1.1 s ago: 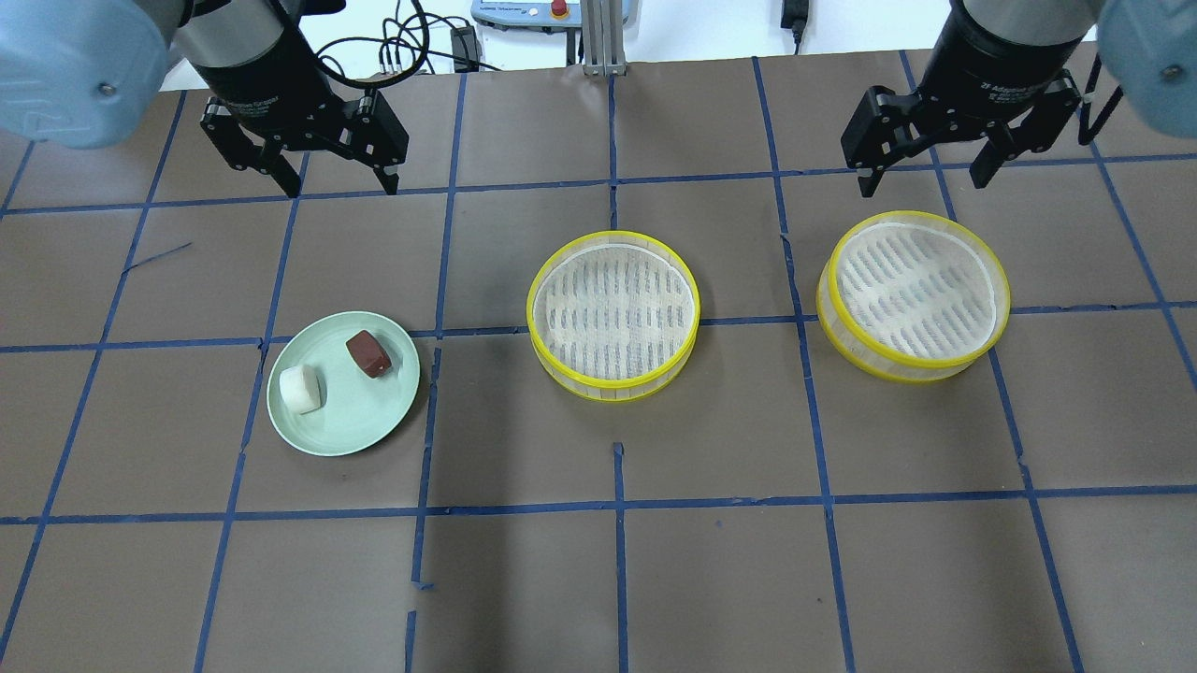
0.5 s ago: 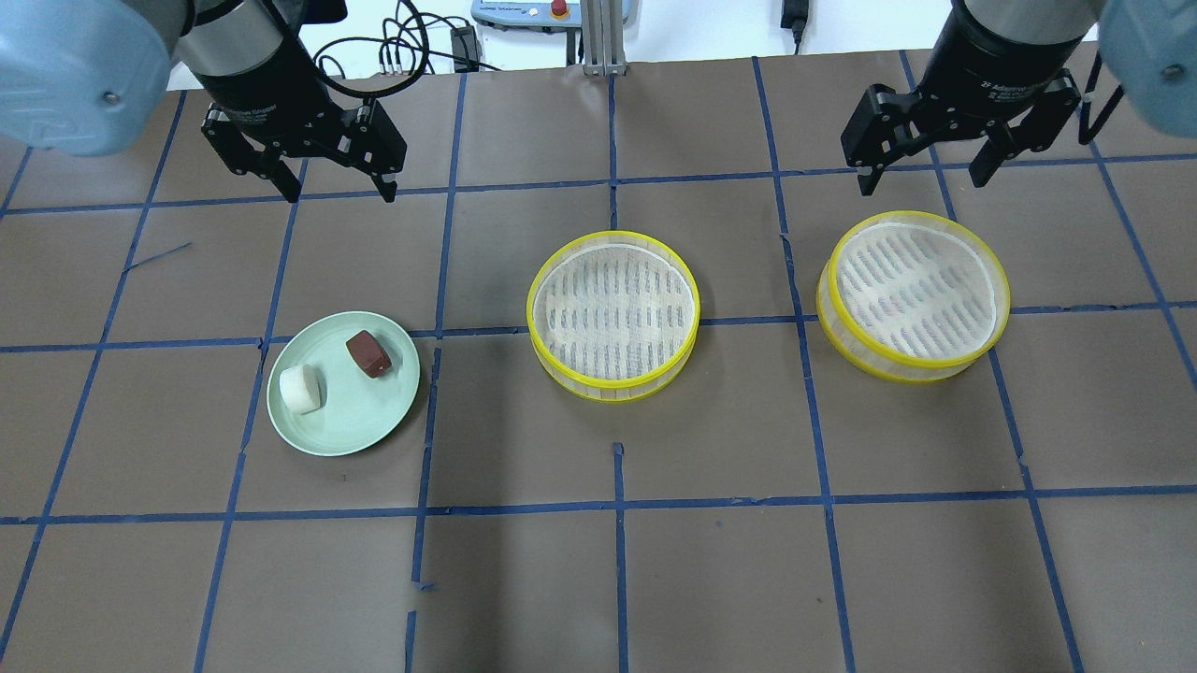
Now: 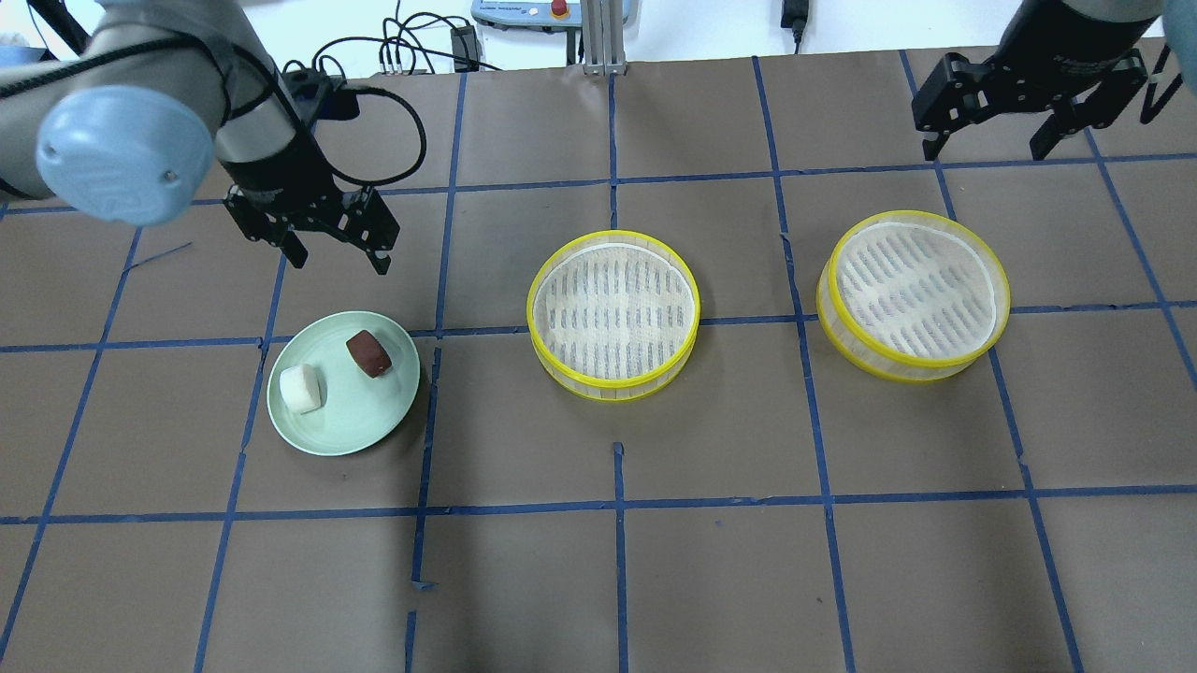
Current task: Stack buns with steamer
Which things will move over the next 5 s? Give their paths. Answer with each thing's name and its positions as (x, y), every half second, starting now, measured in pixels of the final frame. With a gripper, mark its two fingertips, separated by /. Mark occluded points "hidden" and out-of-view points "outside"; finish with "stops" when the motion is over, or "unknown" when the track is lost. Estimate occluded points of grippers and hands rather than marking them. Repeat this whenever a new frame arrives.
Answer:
white bun: (299, 389) (299, 389) (299, 389) (297, 387) (330, 327) (454, 254) (530, 278) (596, 300) (601, 309) stops
yellow-rimmed steamer basket: (913, 295) (913, 295) (913, 295) (913, 295) (912, 295) (909, 293) (912, 280) (903, 264) (823, 228) (708, 219) (630, 246)
robot's left gripper: (306, 266)/(382, 271) (262, 340)/(327, 356) (268, 365)/(326, 381) (295, 374)/(308, 377) (317, 310)/(322, 311) (456, 236)/(461, 235) (593, 265)/(599, 263) (574, 276)/(620, 262) (449, 253)/(514, 251) (340, 302)/(393, 318) (344, 346)/(380, 359)
robot's right gripper: (932, 154)/(1030, 154) (1003, 191)/(1084, 191) (1010, 262)/(1074, 250) (980, 289)/(1045, 288) (966, 291)/(1016, 292) (985, 285)/(991, 285) (993, 270)/(999, 270) (990, 258)/(996, 258) (917, 230)/(924, 230) (796, 225)/(803, 226) (705, 267)/(711, 269)

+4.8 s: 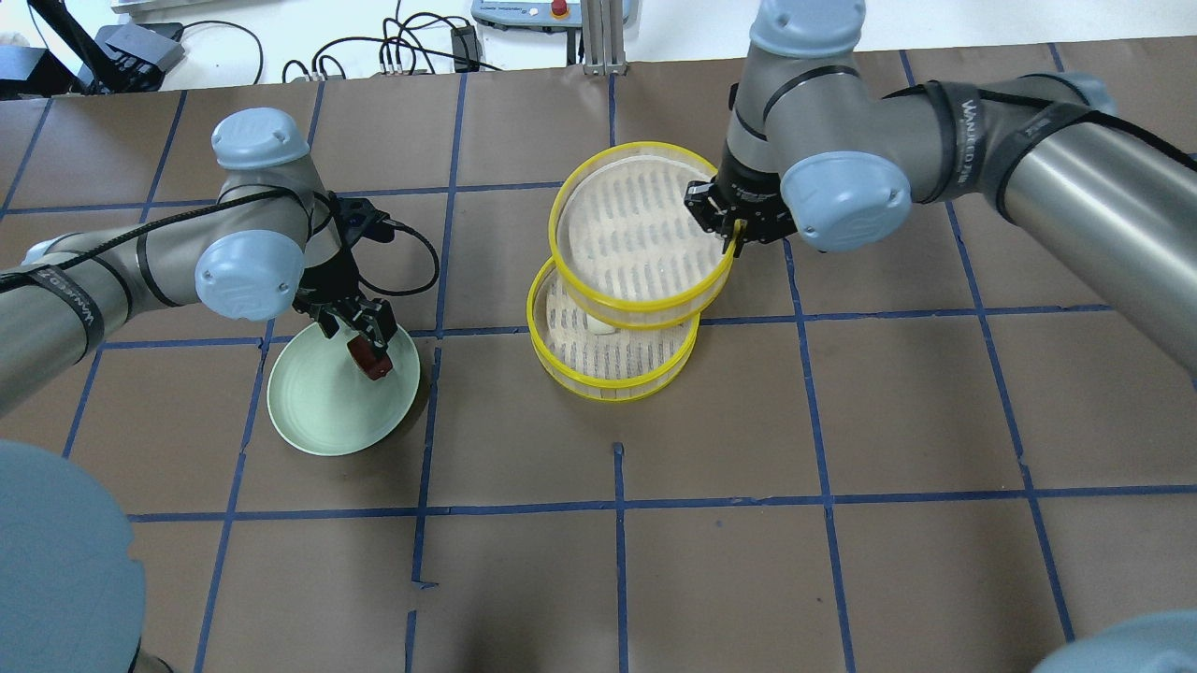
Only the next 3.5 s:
brown bun: (368, 353) (368, 355) (412, 306) (551, 244) (572, 246) (580, 240) (586, 232) (589, 228)
yellow-rimmed steamer basket: (641, 234) (614, 264) (613, 273) stops
robot's left gripper: (335, 334)/(381, 352) (361, 351)/(372, 355) (396, 304)/(401, 304) (535, 243)/(542, 239) (564, 252)/(590, 230) (490, 251)/(554, 216) (394, 228)/(473, 213) (344, 224)/(434, 220)
robot's right gripper: (730, 248)/(737, 249) (695, 282)/(701, 284) (697, 290)/(703, 291) (698, 298)/(704, 299) (688, 297)/(711, 302) (679, 273)/(741, 286) (781, 198)/(859, 207) (843, 197)/(947, 198)

